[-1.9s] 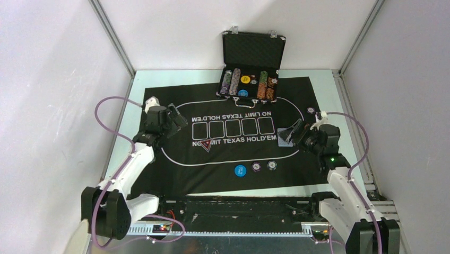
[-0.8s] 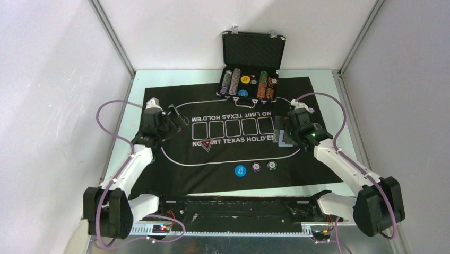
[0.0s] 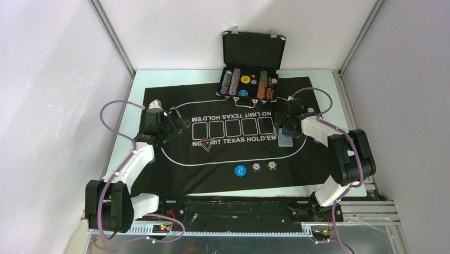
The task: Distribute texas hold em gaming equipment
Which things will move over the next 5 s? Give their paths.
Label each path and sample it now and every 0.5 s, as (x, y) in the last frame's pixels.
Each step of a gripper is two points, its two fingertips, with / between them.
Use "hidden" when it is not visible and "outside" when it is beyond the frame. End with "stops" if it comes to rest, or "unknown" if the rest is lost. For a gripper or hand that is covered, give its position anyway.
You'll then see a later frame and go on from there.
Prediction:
blue-backed card deck: (285, 138) (285, 138) (286, 138) (286, 138) (276, 138) (266, 140) (255, 144) (248, 146) (245, 147) stops
left gripper: (180, 133)/(189, 126) (181, 133)/(190, 127) (181, 134)/(190, 128) (181, 134)/(190, 128) (181, 134)/(190, 128) (183, 133)/(192, 126) (200, 135)/(210, 125) (221, 141)/(226, 131) (231, 144)/(233, 136) (234, 145)/(236, 137) (236, 145)/(237, 137)
right gripper: (277, 134)/(294, 137) (278, 135)/(295, 137) (279, 135)/(294, 137) (278, 135)/(293, 136) (268, 137)/(284, 136) (257, 139)/(273, 137) (247, 145)/(262, 139) (242, 149)/(253, 140) (240, 150)/(251, 141) stops

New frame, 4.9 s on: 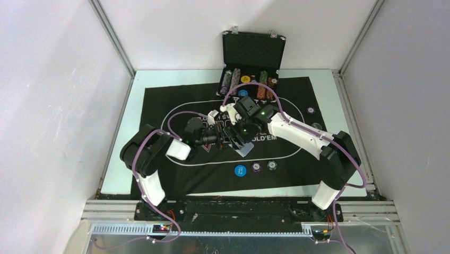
right gripper: (237, 150)/(248, 141) (237, 150)/(248, 141) (238, 152)/(248, 143) (240, 155)/(249, 146) (241, 155)/(249, 146) (242, 156)/(250, 147) (243, 158)/(251, 149) (244, 161)/(252, 152) stops

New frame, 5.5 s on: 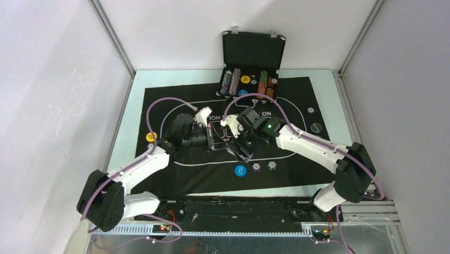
blue-backed card deck: (240, 152) (244, 151) (247, 151) (246, 150) (247, 150) (258, 147) (258, 147) (258, 147) (260, 147) stops
playing card with red pips: (237, 149) (236, 145) (236, 141) (235, 145) (224, 149) (224, 149) (224, 149) (224, 149) (225, 151) (229, 149) (236, 143)
left gripper: (229, 146)/(230, 141) (229, 143)/(229, 142) (229, 141)/(229, 140) (230, 143)/(231, 140) (228, 145)/(232, 139) (214, 144)/(227, 140) (218, 139)/(233, 136) (222, 141)/(236, 138) (214, 147)/(227, 143) (222, 150)/(230, 143) (229, 143)/(233, 139)
right gripper: (244, 161)/(251, 154) (247, 161)/(254, 153) (250, 161)/(257, 153) (249, 161)/(256, 154) (250, 160)/(257, 153) (258, 157)/(267, 152) (259, 157)/(267, 151) stops

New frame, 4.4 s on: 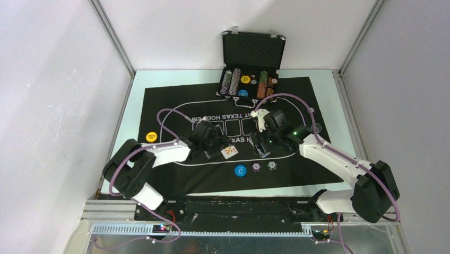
playing card with red pips: (228, 149) (235, 143) (234, 140) (228, 139) (223, 138) (223, 138) (223, 138) (213, 138) (205, 137) (202, 138) (201, 141)
red and black triangular marker: hidden (206, 145) (206, 145) (206, 145) (206, 145) (206, 145) (206, 145) (202, 145) (199, 147) (197, 149) (196, 151)
left gripper: (221, 151)/(230, 144) (228, 144)/(233, 140) (224, 140)/(228, 137) (211, 139)/(218, 136) (200, 138)/(209, 134) (213, 135)/(222, 131) (221, 139)/(233, 138) (213, 135)/(225, 136) (202, 132)/(215, 133) (197, 135)/(211, 133) (194, 139)/(210, 136)

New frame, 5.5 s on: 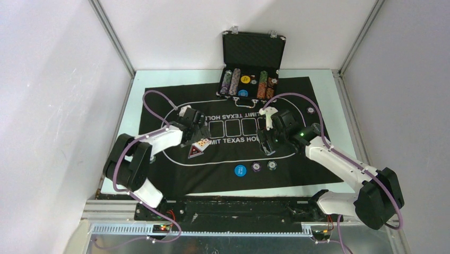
playing card with red pips: (200, 142) (200, 140) (200, 140) (201, 141) (200, 139) (198, 135) (196, 132) stops
left gripper: (192, 144)/(209, 138) (190, 137)/(206, 128) (190, 134)/(207, 126) (194, 145)/(212, 141) (193, 144)/(212, 142) (189, 139)/(207, 136) (186, 134)/(204, 128) (185, 128)/(204, 121) (187, 125)/(207, 118) (188, 125)/(208, 118) (196, 127)/(212, 120)

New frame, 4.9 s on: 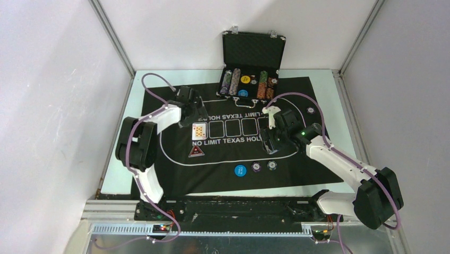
blue-backed card deck: (270, 144) (257, 152) (253, 154) (252, 153) (252, 152) (252, 152) (254, 152) (255, 152) (256, 152) (256, 152) (258, 149)
blue-backed playing card: hidden hidden hidden hidden (249, 150) (249, 150) (250, 149) (248, 147) (245, 145) (243, 142) (239, 136)
left gripper: (187, 124)/(207, 117) (223, 135)/(230, 130) (236, 142)/(240, 137) (241, 148)/(244, 140) (243, 151)/(246, 142) (244, 148)/(247, 140) (244, 145)/(247, 138) (244, 141)/(246, 137) (244, 139)/(245, 137) (242, 136)/(243, 135) (236, 133)/(237, 131)
right gripper: (267, 151)/(278, 147) (258, 162)/(267, 156) (255, 164)/(263, 158) (255, 164)/(262, 157) (255, 163)/(263, 157) (256, 163)/(263, 156) (257, 163)/(265, 156) (258, 163)/(266, 156) (258, 163)/(266, 156) (258, 162)/(266, 156) (259, 159)/(268, 153)

